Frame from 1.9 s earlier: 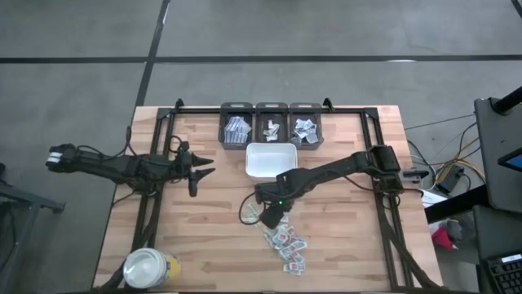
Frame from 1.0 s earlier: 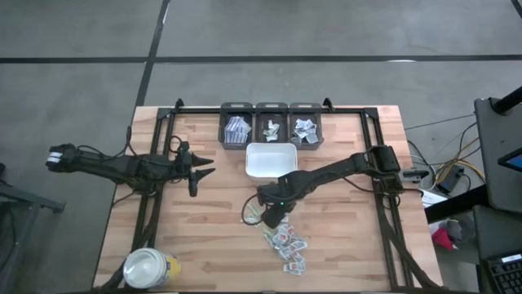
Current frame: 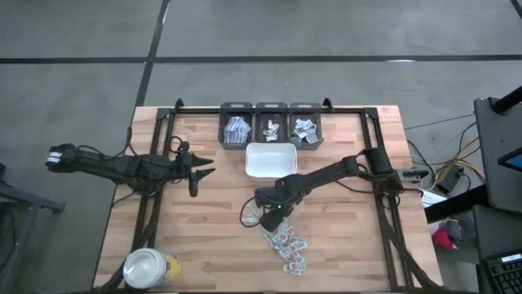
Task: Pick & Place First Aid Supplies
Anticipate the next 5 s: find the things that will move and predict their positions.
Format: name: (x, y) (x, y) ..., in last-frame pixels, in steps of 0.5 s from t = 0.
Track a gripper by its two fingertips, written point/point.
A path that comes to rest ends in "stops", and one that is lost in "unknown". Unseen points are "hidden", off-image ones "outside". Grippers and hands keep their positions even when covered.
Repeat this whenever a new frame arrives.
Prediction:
small white wipe packet: (267, 211) (267, 211) hidden (277, 160) (286, 128) (300, 116) (301, 118) (301, 120) (298, 123) stops
robot's right gripper: (276, 223)/(280, 220) (278, 220)/(278, 219) (275, 213)/(275, 213) (277, 165)/(277, 165) (285, 129)/(285, 129) (297, 118)/(297, 118) (299, 121)/(299, 121) (301, 117)/(301, 117) (300, 122)/(300, 122) (301, 126)/(303, 125) (305, 131)/(308, 129)

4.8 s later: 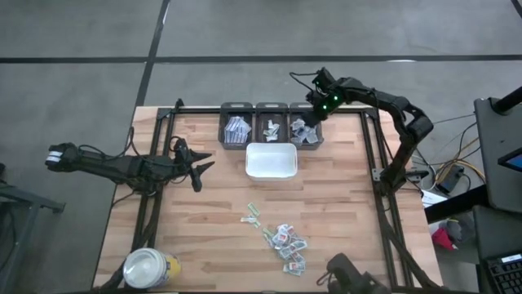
robot's right gripper: (304, 126)/(306, 124) (302, 151)/(303, 148) (304, 201)/(303, 196) (304, 232)/(303, 226) (299, 241)/(298, 235) (292, 232)/(292, 226) (291, 233)/(291, 226) (291, 233)/(291, 227) (297, 225)/(298, 221) (303, 209)/(304, 206) (300, 216)/(303, 212)

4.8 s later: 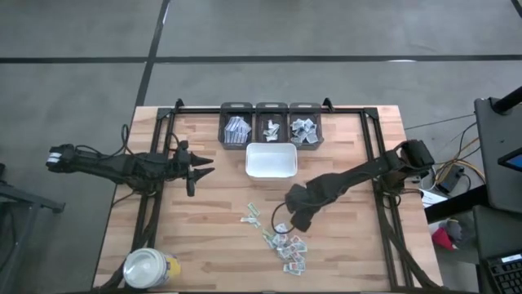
robot's right gripper: (302, 213)/(304, 209) (299, 219)/(304, 216) (301, 220)/(305, 218) (305, 218)/(305, 218) (303, 214)/(303, 214) (279, 190)/(279, 190) (284, 153)/(284, 153) (276, 157)/(276, 157) (277, 160)/(277, 160) (278, 162)/(278, 162) (279, 164)/(279, 164)

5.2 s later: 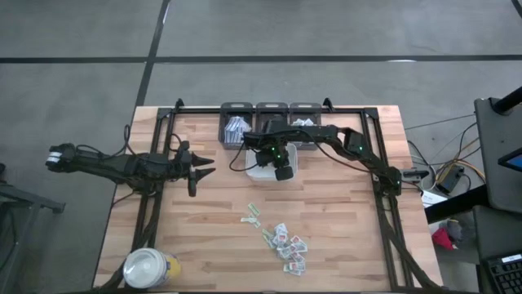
robot's left gripper: (213, 161)/(215, 168) (213, 161)/(215, 168) (213, 161)/(215, 168) (213, 161)/(215, 168) (213, 161)/(215, 168) (221, 162)/(222, 169) (247, 167)/(249, 174) (262, 172)/(264, 179) (257, 192)/(260, 198) (251, 204)/(255, 210) (249, 205)/(254, 210)
robot's right gripper: (282, 166)/(282, 166) (281, 167)/(281, 165) (277, 166)/(277, 161) (274, 178)/(274, 173) (281, 191)/(281, 187) (295, 193)/(295, 191) (320, 189)/(320, 187) (335, 184)/(335, 182) (342, 183)/(341, 180) stops

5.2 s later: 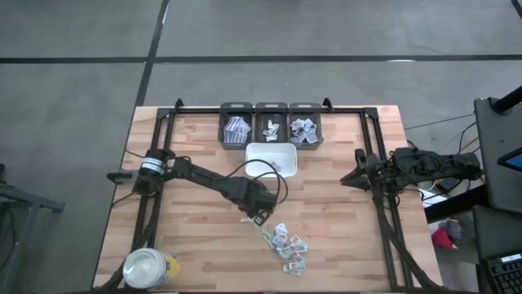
robot's left gripper: (248, 204)/(253, 209) (249, 199)/(254, 204) (247, 202)/(252, 207) (248, 204)/(249, 205) (246, 201)/(246, 201) (266, 139)/(266, 139) (256, 101)/(256, 101) (266, 111)/(266, 111) (269, 117)/(269, 117) (269, 120)/(269, 120) (268, 119)/(271, 121)

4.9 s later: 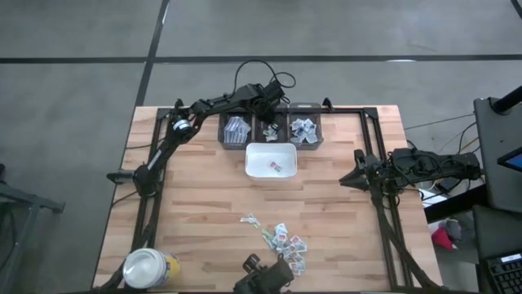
robot's left gripper: (268, 119)/(270, 121) (268, 117)/(274, 121) (272, 133)/(278, 139) (271, 186)/(276, 194) (238, 212)/(243, 221) (235, 213)/(239, 222) (241, 217)/(243, 226) (242, 215)/(244, 224) (242, 215)/(243, 224) (241, 219)/(241, 221) (239, 221)/(239, 221)

